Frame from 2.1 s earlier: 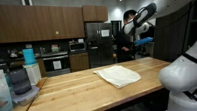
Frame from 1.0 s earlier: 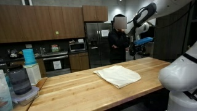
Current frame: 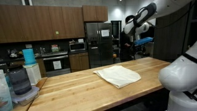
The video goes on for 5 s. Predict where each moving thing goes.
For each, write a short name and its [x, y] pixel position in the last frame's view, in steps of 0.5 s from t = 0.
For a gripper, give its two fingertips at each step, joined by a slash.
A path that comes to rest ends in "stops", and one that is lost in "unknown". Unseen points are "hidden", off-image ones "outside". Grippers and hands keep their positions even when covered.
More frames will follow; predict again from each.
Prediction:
gripper: [143, 57]/[135, 60] [143, 57]/[135, 60] [140, 56]/[132, 59] [138, 55]/[130, 58] [137, 56]/[129, 58] [137, 58]/[129, 59] [136, 59]/[129, 60] [136, 60]/[130, 62] [136, 60]/[130, 62] [136, 60]/[130, 62] [136, 59]/[132, 61]

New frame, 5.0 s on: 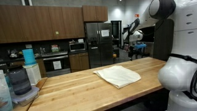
gripper: [136, 59]/[132, 61] [134, 61]/[131, 63] [134, 64]/[130, 64] [132, 65]/[129, 65] [130, 67]/[127, 67] [126, 68]/[123, 68] [126, 67]/[123, 67] [128, 67]/[125, 68] [129, 68]/[125, 69] [128, 69]/[126, 69] [126, 70]/[126, 70]

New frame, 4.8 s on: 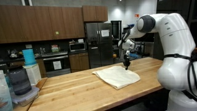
cream cloth: [118, 76] [117, 76] [119, 73] [123, 68] [119, 69] [114, 71] [112, 76] stops
gripper: [127, 70]/[127, 70] [125, 69]/[125, 69] [126, 64]/[126, 64] [128, 57]/[128, 57] [121, 54]/[121, 54] [110, 62]/[110, 62] [106, 72]/[105, 72] [107, 73]/[103, 75] [105, 68]/[98, 71] [103, 68]/[97, 71] [103, 71]/[96, 72]

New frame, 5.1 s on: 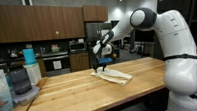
gripper: [103, 71]/[96, 73] [102, 74]/[95, 74] [102, 76]/[96, 74] [101, 73]/[96, 74] [98, 69]/[92, 72] [100, 70]/[94, 74] [100, 72]/[94, 75] [99, 71]/[92, 75] [99, 73]/[93, 76] [98, 75]/[95, 76] [95, 76]/[94, 76]

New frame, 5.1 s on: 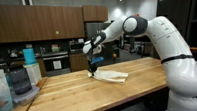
cream cloth: [108, 76] [105, 76] [101, 75] [111, 78] [122, 80] [126, 81] [119, 78] [113, 77] [108, 79] [104, 80] [102, 84]
gripper: [94, 75]/[94, 76] [90, 71]/[89, 72] [87, 68]/[86, 68] [91, 65]/[90, 66] [102, 67]/[101, 67] [113, 68]/[112, 68] [108, 65]/[106, 65] [97, 63]/[96, 63] [88, 69]/[87, 70] [86, 76]/[86, 77] [91, 73]/[89, 77]

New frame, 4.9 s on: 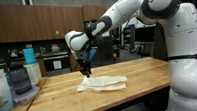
cream cloth: [102, 84] [102, 84] [102, 84] [102, 84] [102, 84] [102, 84] [102, 84] [102, 84] [102, 84] [102, 83] [101, 80]
gripper: [91, 74]/[89, 77] [95, 67]/[91, 73] [106, 66]/[101, 72] [110, 69]/[104, 74] [113, 71]/[105, 76] [113, 75]/[106, 80] [113, 78]/[105, 82] [112, 78]/[104, 82] [110, 77]/[102, 82] [109, 76]/[102, 81] [106, 71]/[100, 77]

